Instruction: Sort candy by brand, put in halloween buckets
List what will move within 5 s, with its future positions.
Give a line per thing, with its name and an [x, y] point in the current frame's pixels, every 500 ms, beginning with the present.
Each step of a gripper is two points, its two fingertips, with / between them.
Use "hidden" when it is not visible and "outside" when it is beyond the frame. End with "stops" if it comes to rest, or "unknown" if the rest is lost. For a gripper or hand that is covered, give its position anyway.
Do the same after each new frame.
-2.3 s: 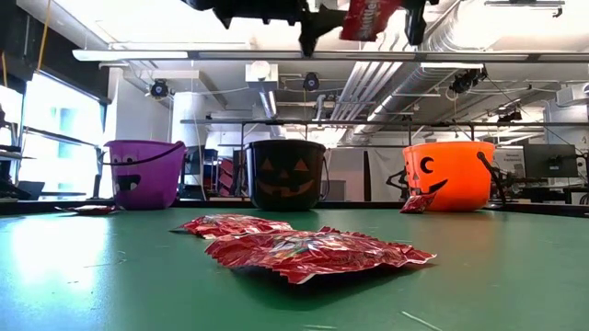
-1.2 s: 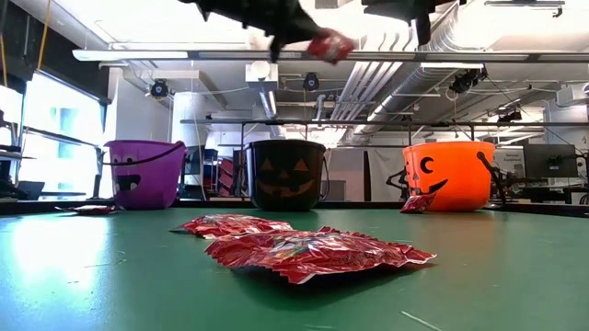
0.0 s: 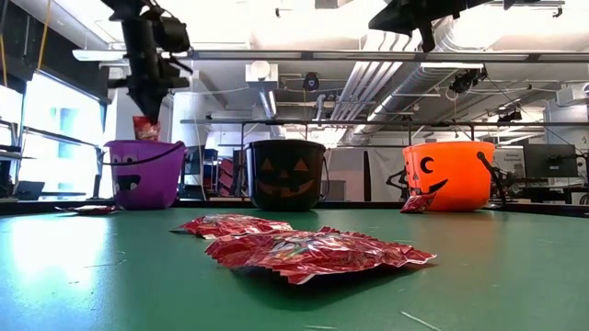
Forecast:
red Skittles packet: hidden hidden hidden hidden hidden hidden hidden [399, 154] [324, 107] [291, 189] [288, 212]
robot's left gripper: [155, 122]/[155, 122] [154, 148]/[154, 148] [157, 141]/[162, 141] [167, 92]/[173, 88] [180, 67]/[182, 60] [185, 77]/[188, 70] [185, 77]/[188, 70] [189, 73]/[191, 64] [211, 46]/[207, 33] [247, 38]/[240, 20] [242, 38]/[240, 33]
robot's right gripper: [367, 25]/[367, 25] [367, 27]/[367, 27] [369, 46]/[370, 48] [413, 49]/[422, 69] [586, 126]/[581, 140] outside outside [461, 150]/[461, 150] [315, 46]/[315, 46] [307, 26]/[307, 26] [305, 118]/[316, 128]

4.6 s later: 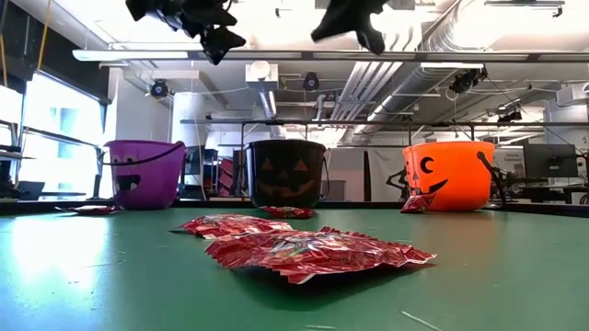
red Skittles packet: [288, 212] [288, 212] [288, 212] [281, 198] [247, 147] [185, 63] [179, 37] [176, 29] [173, 30] [164, 66] [153, 109]
robot's left gripper: [244, 43]/[236, 24] [241, 40]/[241, 39] [223, 42]/[223, 42] [219, 45]/[219, 45] [202, 24]/[202, 24] [172, 25]/[172, 25] [169, 29]/[163, 22] [172, 29]/[160, 23] [169, 31]/[167, 30] [167, 57]/[166, 57] [149, 122]/[150, 122]
robot's right gripper: [312, 36]/[312, 37] [297, 143]/[309, 151] [280, 216]/[289, 209] [279, 210]/[281, 209] [233, 141]/[233, 141] [183, 64]/[183, 64] [178, 29]/[178, 29] [175, 21]/[175, 21] [175, 19]/[175, 20] [192, 18]/[199, 34] [204, 34]/[212, 49]

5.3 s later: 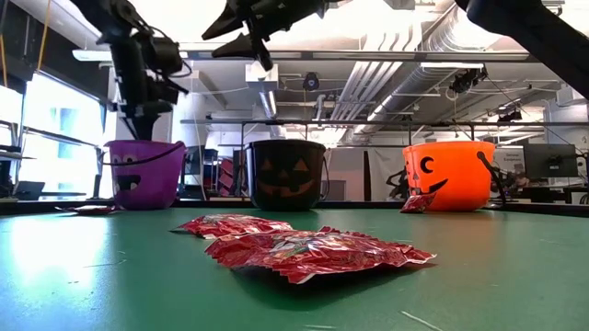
red Skittles packet: [418, 203] [418, 203] [418, 203] [418, 203] [420, 202] [423, 201] [416, 202] [416, 202] [416, 202] [407, 195] [398, 188]
robot's left gripper: [147, 147]/[147, 147] [148, 139]/[154, 141] [153, 98]/[161, 96] [158, 78]/[165, 74] stops
robot's right gripper: [205, 36]/[213, 52] [231, 48]/[240, 61] [300, 90]/[307, 97] [369, 137]/[371, 139] [422, 198]/[419, 195] [441, 213]/[437, 209] [411, 177]/[411, 177] [411, 140]/[412, 140] [445, 180]/[429, 178] [432, 204]/[420, 195] [421, 199]/[421, 199]

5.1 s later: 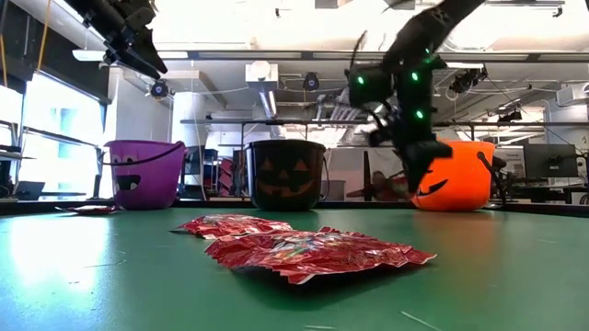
red Skittles packet: [396, 187] [317, 97] [260, 19] [254, 12] [247, 4] [242, 1] [237, 0] [232, 2] [211, 24] [157, 105] [143, 141]
robot's left gripper: [160, 78]/[166, 73] [177, 61]/[178, 53] [205, 17]/[201, 3] outside outside outside outside outside [217, 2]/outside [160, 98]/[161, 97] [156, 138]/[158, 138]
robot's right gripper: [413, 193]/[413, 193] [337, 113]/[337, 113] [266, 31]/[266, 31] [254, 8]/[254, 8] outside outside outside outside [251, 0]/[259, 19] [257, 14]/[265, 31] [258, 16]/[266, 33]

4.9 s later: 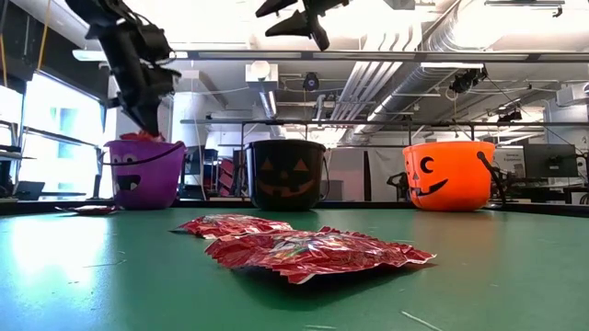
robot's left gripper: [155, 134]/[156, 134] [159, 133]/[164, 132] [166, 92]/[170, 89] [161, 49]/[162, 46] [159, 32]/[160, 29] [166, 10]/[165, 6] outside outside [135, 28]/[135, 28] [131, 31]/[131, 31] [131, 31]/[131, 31]
robot's right gripper: [258, 16]/[266, 33] [258, 16]/[266, 32] [254, 7]/[264, 26] outside/[262, 17] [289, 25]/[309, 57] [248, 183]/[276, 188] [260, 232]/[277, 231] [256, 197]/[256, 197] [210, 128]/[215, 133] [222, 170]/[222, 173] [233, 201]/[229, 196]

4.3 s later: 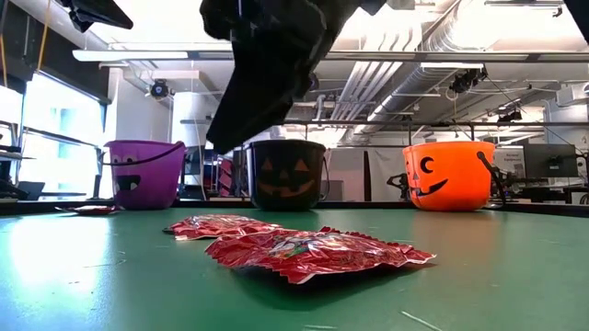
red Skittles packet: [224, 227] [226, 225] [228, 224] [231, 222] [222, 209] [213, 195] [202, 168] [186, 122] [173, 79] [170, 57] [167, 49]
robot's left gripper: [135, 28]/[135, 28] [131, 31]/[131, 31] [131, 31]/[131, 31] [131, 31]/[131, 31] [129, 31]/[129, 31] [129, 32]/[129, 32] [130, 35]/[130, 35] [130, 43]/[130, 43] [135, 44]/[135, 44] [153, 49]/[160, 40] [163, 50]/[175, 42]
robot's right gripper: [212, 142]/[220, 151] [225, 175]/[223, 174] [241, 230]/[244, 220] [209, 188]/[225, 188] [197, 233]/[207, 224] [201, 231]/[205, 229] [168, 148]/[170, 149] [175, 74]/[177, 75] [172, 62]/[173, 64] [177, 45]/[178, 46] [169, 31]/[169, 33]

